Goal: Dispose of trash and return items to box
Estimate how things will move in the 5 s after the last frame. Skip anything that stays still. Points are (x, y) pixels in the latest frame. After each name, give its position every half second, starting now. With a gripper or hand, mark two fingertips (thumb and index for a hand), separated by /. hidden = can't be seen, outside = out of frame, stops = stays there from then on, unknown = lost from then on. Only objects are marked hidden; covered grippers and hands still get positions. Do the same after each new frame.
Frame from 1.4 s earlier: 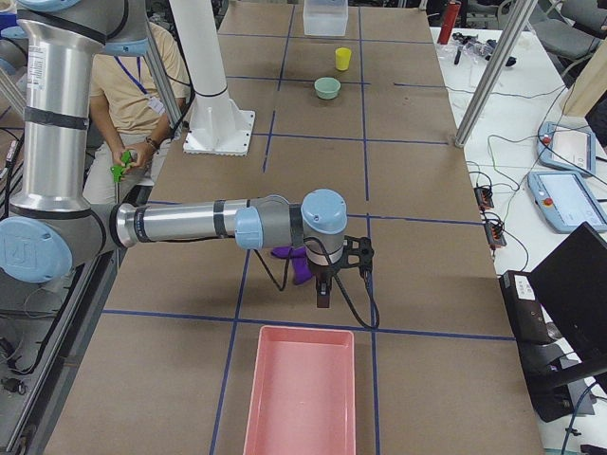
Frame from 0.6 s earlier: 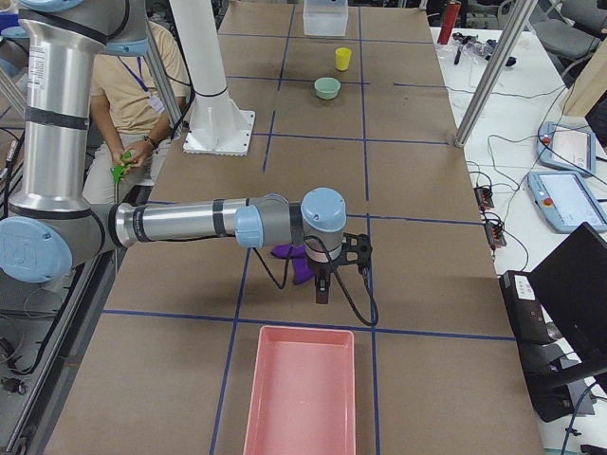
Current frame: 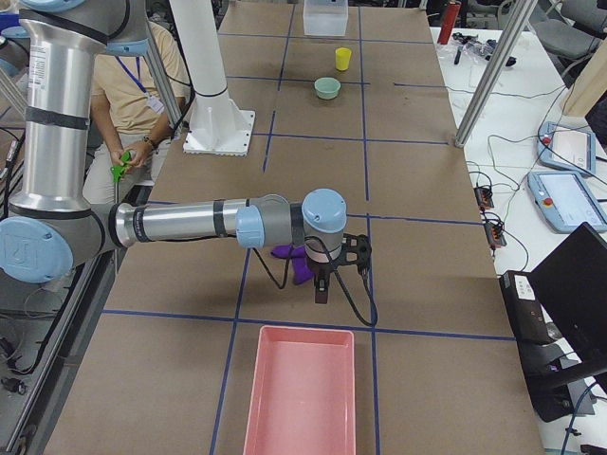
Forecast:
yellow cup: (342, 59) (342, 59) (342, 59) (342, 59) (342, 59) (342, 59) (342, 59) (342, 59) (342, 59) (346, 52) (350, 43)
green-handled reacher tool: (117, 204) (117, 204) (118, 204) (118, 205) (119, 205) (119, 205) (119, 206) (122, 207) (126, 208) stops
hand on the left: (125, 157)/(123, 166) (125, 158)/(124, 167) (126, 159)/(125, 167) (126, 159)/(126, 168) (126, 160)/(126, 168) (126, 160)/(126, 169) (126, 160)/(127, 169) (136, 142)/(137, 151) (145, 125)/(147, 134) (145, 105)/(149, 113) (143, 85)/(149, 92)
hand on the right: (127, 149)/(125, 165) (127, 150)/(126, 166) (128, 151)/(126, 167) (128, 152)/(127, 169) (128, 152)/(127, 169) (128, 152)/(127, 170) (128, 153)/(127, 171) (130, 158)/(130, 173) (131, 163)/(133, 175) stops
robot's left gripper: outside outside outside (342, 1)/(338, 8) (345, 15)/(343, 22) (348, 22)/(346, 30) (348, 33)/(345, 40) (344, 42)/(341, 50) (341, 47)/(339, 54) (340, 51)/(340, 52) (345, 43)/(345, 43)
robot's right gripper: (322, 267)/(322, 298) (322, 265)/(321, 296) (322, 262)/(322, 293) (323, 261)/(323, 293) (323, 261)/(323, 293) (324, 256)/(325, 288) (323, 250)/(323, 281) (322, 249)/(322, 281) (321, 249)/(322, 281) (322, 245)/(321, 276) (323, 227)/(322, 256)

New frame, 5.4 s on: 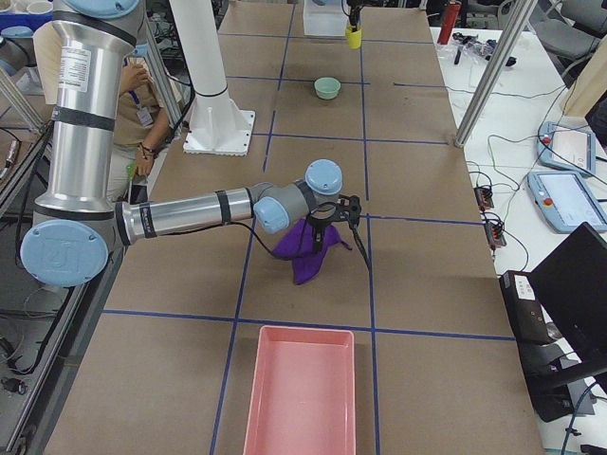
purple cloth: (306, 249) (306, 249) (306, 249) (306, 249) (306, 249) (307, 250) (311, 251) (320, 252) (320, 254) (321, 257) (321, 262)
yellow cup: (354, 36) (354, 18) (353, 9) (351, 6) (350, 3) (346, 1) (337, 1) (321, 3) (322, 7) (323, 10) (323, 13)
hand on the left: (141, 68)/(148, 75) outside outside outside outside outside outside (123, 166)/(121, 177) stops
robot's left gripper: (353, 29)/(352, 30) (354, 10)/(354, 11) outside outside outside outside outside outside outside (321, 1)/(321, 1) (321, 4)/(320, 5)
robot's right gripper: (319, 220)/(317, 247) (314, 218)/(313, 243) (314, 214)/(310, 237) (317, 221)/(312, 243) (317, 227)/(312, 247) (317, 235)/(315, 241) (319, 236)/(319, 236) (323, 229)/(323, 229) (331, 219)/(331, 219) (331, 223)/(331, 223) (320, 239)/(320, 239)

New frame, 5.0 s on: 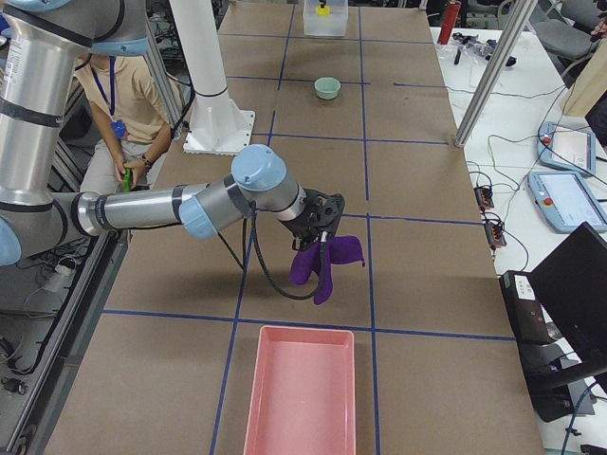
purple cloth: (322, 260) (307, 293) (293, 326) (285, 358) (285, 390) (287, 401) (289, 404) (292, 405) stops
pale green bowl: (327, 88) (327, 88) (327, 88) (327, 88) (327, 88) (327, 88) (327, 88) (327, 88) (329, 85) (336, 76) (341, 67)
robot's left gripper: (320, 4)/(320, 5) outside/(325, 4) outside outside (356, 9)/(354, 15) (346, 32)/(345, 37) (335, 53)/(335, 59) (328, 71)/(328, 78) (328, 76)/(329, 83) (329, 80)/(329, 81) (342, 55)/(342, 55)
robot's right gripper: (321, 238)/(321, 238) (306, 261)/(306, 261) (285, 302)/(285, 303) (272, 348)/(272, 348) (278, 381)/(277, 382) (286, 389)/(286, 389) (291, 381)/(290, 388) (319, 341)/(316, 375) (330, 304)/(330, 344) (332, 274)/(332, 311) (334, 235)/(332, 268)

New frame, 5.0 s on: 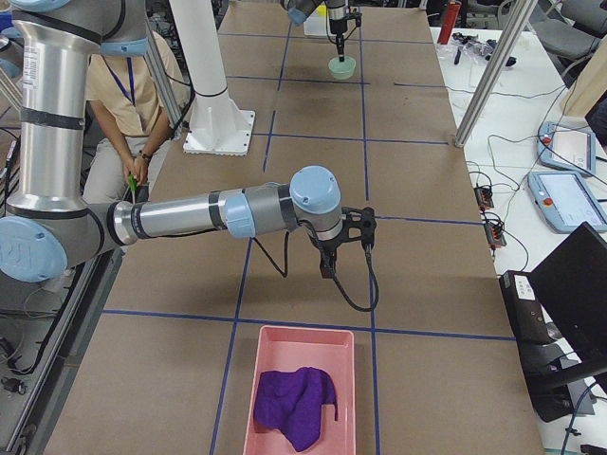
pale green bowl: (341, 67) hidden hidden hidden hidden hidden hidden hidden (324, 9) stops
hand on the left: (135, 170)/(131, 182) (130, 168)/(126, 180) (126, 166)/(122, 178) (126, 165)/(122, 178) (127, 166)/(125, 178) (129, 167)/(128, 178) (128, 167)/(127, 178) (128, 166)/(126, 178) (127, 166)/(125, 177) (127, 162)/(123, 175) (126, 160)/(121, 172)
hand on the right: (135, 171)/(138, 185) (129, 168)/(133, 183) (124, 166)/(127, 181) (124, 165)/(127, 180) (127, 166)/(130, 180) (130, 166)/(133, 180) (130, 166)/(133, 180) (130, 166)/(132, 181) (130, 166)/(132, 181) (128, 165)/(130, 181) (123, 164)/(127, 180)
robot's left gripper: (341, 58)/(341, 58) (350, 13)/(350, 13) outside outside outside outside outside outside outside outside outside
robot's right gripper: (334, 237)/(332, 270) (332, 217)/(330, 248) (332, 216)/(330, 247) (333, 218)/(330, 248) (333, 218)/(331, 248) (333, 218)/(330, 249) (332, 219)/(330, 250) (332, 219)/(329, 249) (335, 220)/(333, 250) (338, 229)/(335, 259) (337, 233)/(334, 263)

